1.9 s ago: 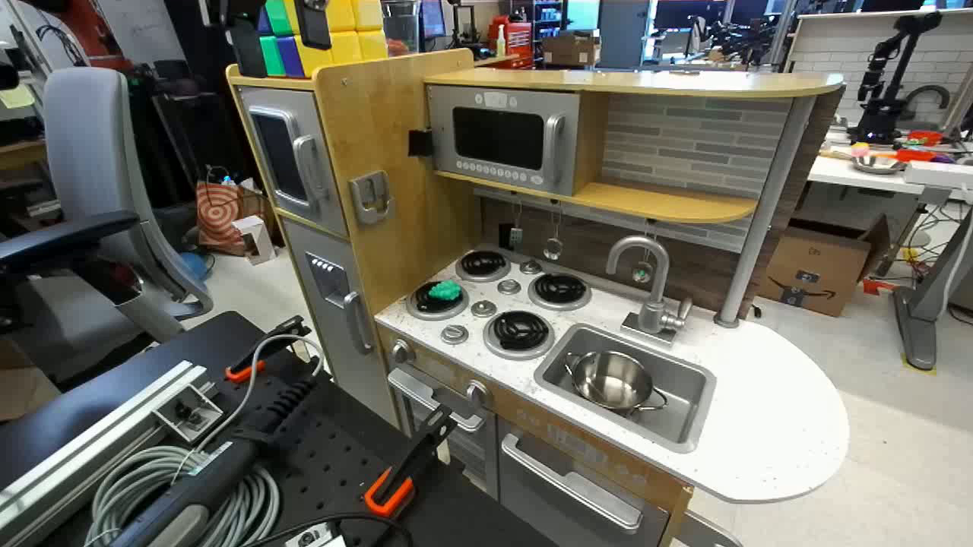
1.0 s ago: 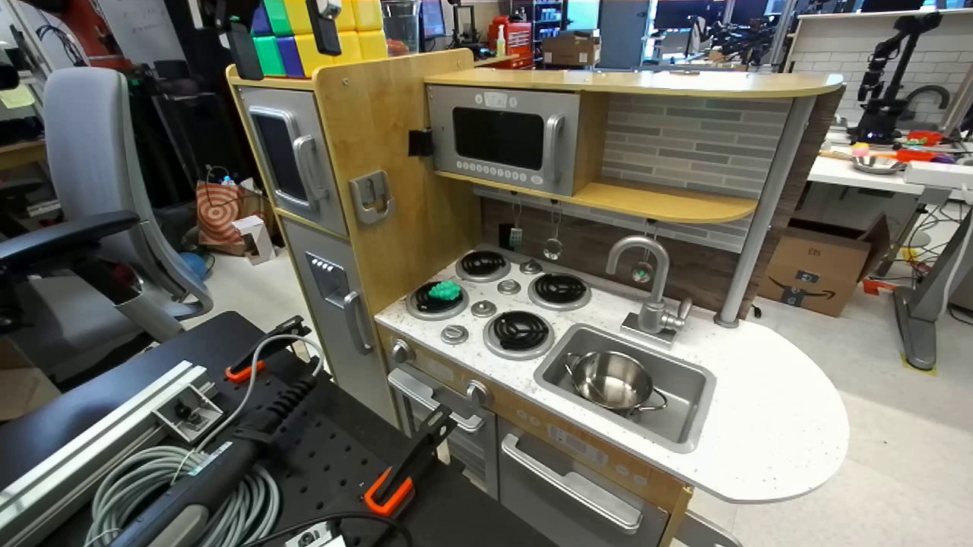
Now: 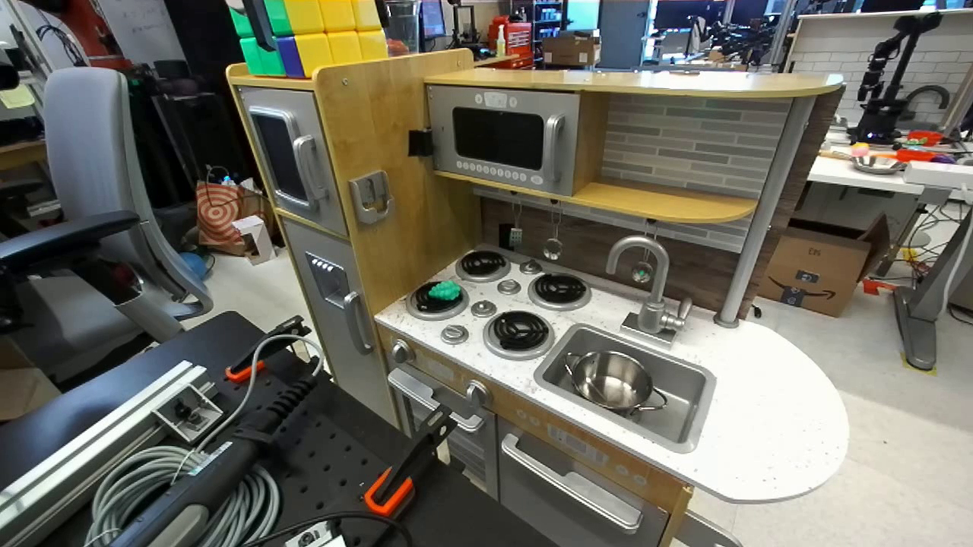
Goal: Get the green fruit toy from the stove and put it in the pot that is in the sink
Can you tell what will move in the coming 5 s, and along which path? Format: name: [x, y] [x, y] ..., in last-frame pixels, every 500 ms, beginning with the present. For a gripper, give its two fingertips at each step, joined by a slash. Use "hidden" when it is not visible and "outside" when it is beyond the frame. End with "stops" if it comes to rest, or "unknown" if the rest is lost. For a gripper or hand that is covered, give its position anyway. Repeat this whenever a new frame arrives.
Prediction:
gripper: [385, 21]/[277, 46] [413, 95]/[333, 114] [450, 179]/[379, 189] [466, 201]/[401, 210] [488, 220]/[426, 231] [498, 221]/[434, 237] [515, 224]/[457, 251] [503, 223]/[448, 250] [498, 197]/[452, 229] [448, 195]/[411, 223] [449, 206]/[415, 230]

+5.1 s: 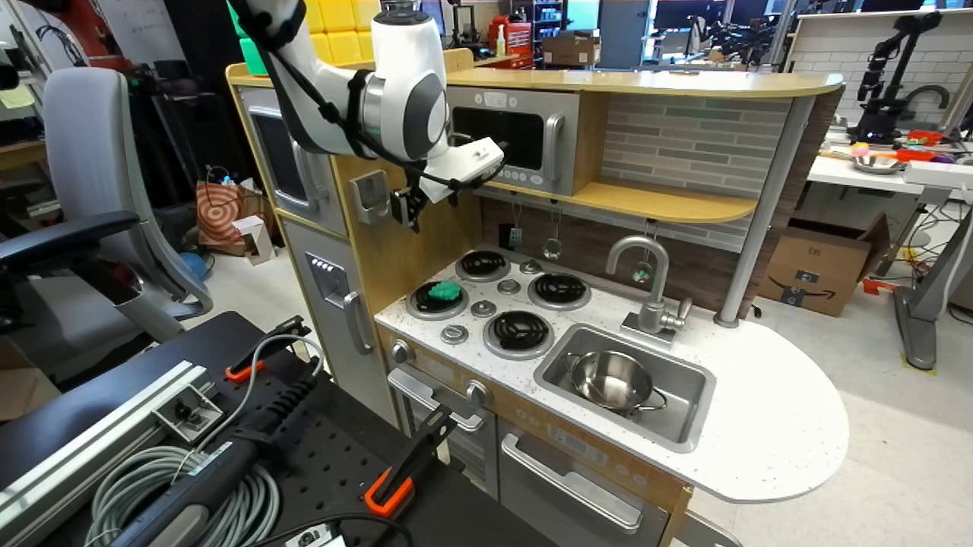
green fruit toy: [445, 290] [445, 290] [445, 290] [445, 290] [445, 290] [451, 289] [488, 294] [592, 372] [629, 380] [626, 349] [614, 348]
gripper: [452, 205]/[418, 229] [450, 222]/[414, 244] [456, 249]/[421, 270] [462, 260]/[429, 280] [463, 278]/[432, 296] [461, 287]/[444, 297] [498, 289]/[477, 298] [605, 372]/[574, 377] [678, 405]/[640, 401] [663, 342]/[629, 339] [631, 351]/[601, 349]

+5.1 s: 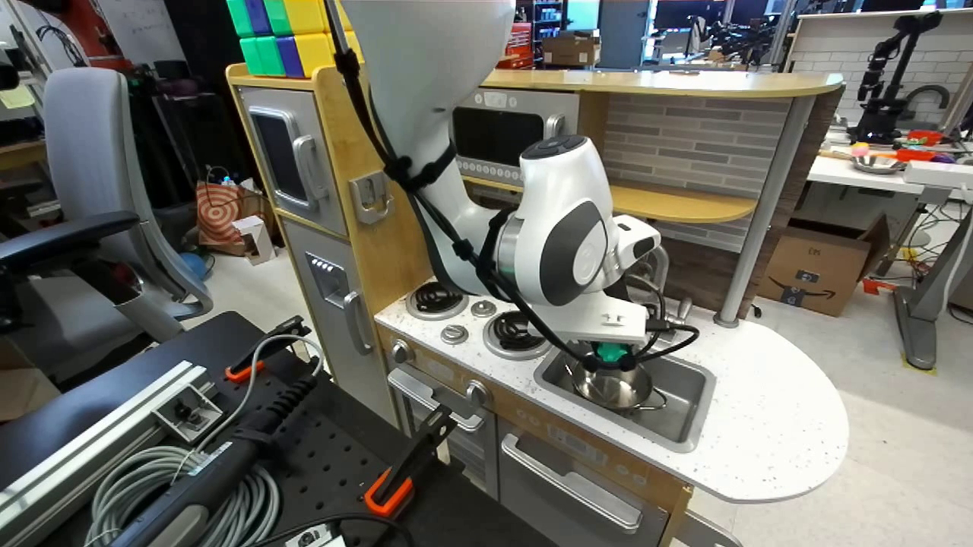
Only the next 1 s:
green fruit toy: [611, 351] [611, 367] [616, 397]

